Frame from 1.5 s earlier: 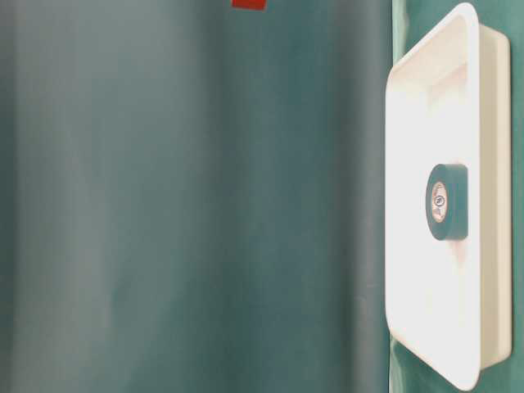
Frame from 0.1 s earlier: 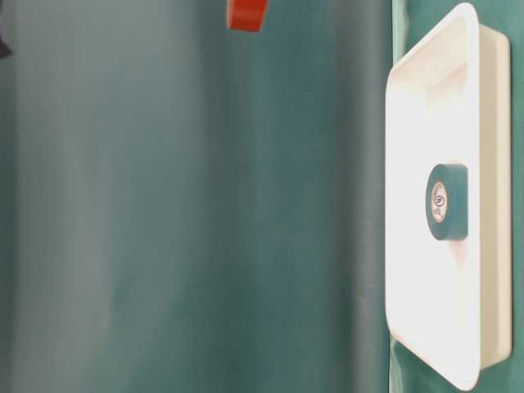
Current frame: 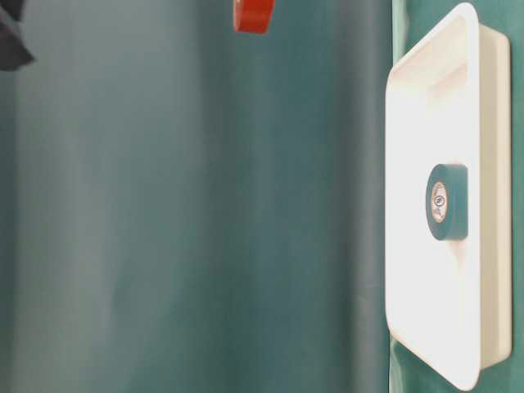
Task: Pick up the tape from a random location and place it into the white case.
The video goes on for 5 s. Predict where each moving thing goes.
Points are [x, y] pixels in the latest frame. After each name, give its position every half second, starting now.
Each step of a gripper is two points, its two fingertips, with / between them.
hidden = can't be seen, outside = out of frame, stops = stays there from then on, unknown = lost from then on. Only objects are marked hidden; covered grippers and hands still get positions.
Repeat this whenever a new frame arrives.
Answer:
red tape roll: [254, 10] [261, 11] [267, 11] [276, 48] [283, 107] [285, 130] [285, 131] [286, 132] [317, 130] [384, 127] [419, 127]
robot's right gripper: outside outside outside [291, 38]/[284, 39] [291, 127]/[283, 126] [295, 136]/[287, 134] [295, 136]/[287, 135] [295, 136]/[287, 135] [317, 134]/[308, 133] [416, 137]/[402, 136] [434, 137]/[420, 135]

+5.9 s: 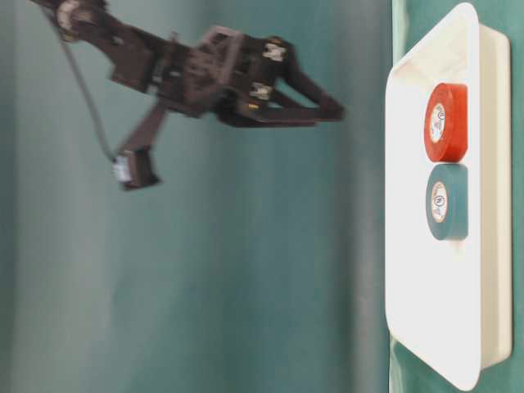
robot's left gripper: outside outside outside outside outside outside outside outside outside outside [254, 383]/outside
robot's right gripper: [341, 124]/[314, 122] [313, 129]/[289, 127] [342, 130]/[308, 147] [296, 83]/[272, 106] outside/[202, 13] outside outside stops

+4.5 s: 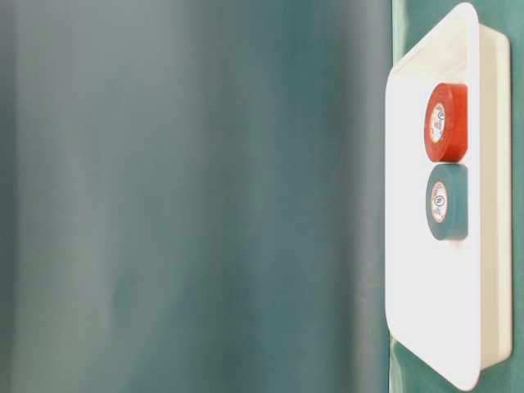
robot's left gripper: outside [253, 383]/outside [264, 379]/outside outside [279, 388]/outside [278, 385]/outside [279, 381]/outside [460, 376]/outside outside outside outside

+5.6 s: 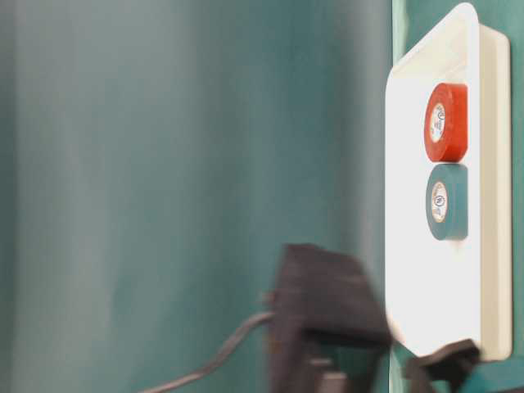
white tape roll: hidden [504, 386] [301, 386] [86, 387] [59, 389] [66, 389] [150, 369] [231, 319] [252, 282] [253, 273] [254, 273]
robot's left gripper: outside outside outside outside outside outside [164, 391]/outside [236, 293]/[236, 298] [242, 272]/[244, 270] [247, 271]/[248, 267] [247, 271]/[248, 267]

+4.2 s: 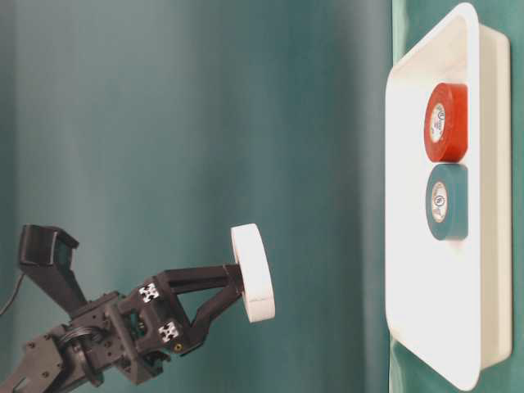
white tape roll: [253, 273] [254, 273] [254, 273] [289, 269] [344, 270] [413, 275] [460, 277] stops
robot's left gripper: [246, 270]/[247, 267] [246, 271]/[248, 267] [246, 271]/[247, 267] [252, 267]/[254, 263] [372, 273]/[379, 269] [404, 276]/[412, 272] [392, 284]/[424, 270] [384, 289]/[414, 276] [307, 290]/[325, 277] [310, 280]/[330, 275] [317, 257]/[345, 272]

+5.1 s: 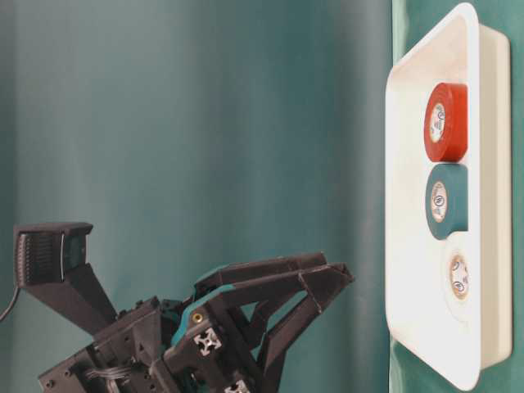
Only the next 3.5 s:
robot's left gripper: [315, 257]/[342, 272] [252, 271]/[264, 289] [178, 307]/[173, 333] [121, 372]/outside [171, 391]/outside [179, 391]/outside stops

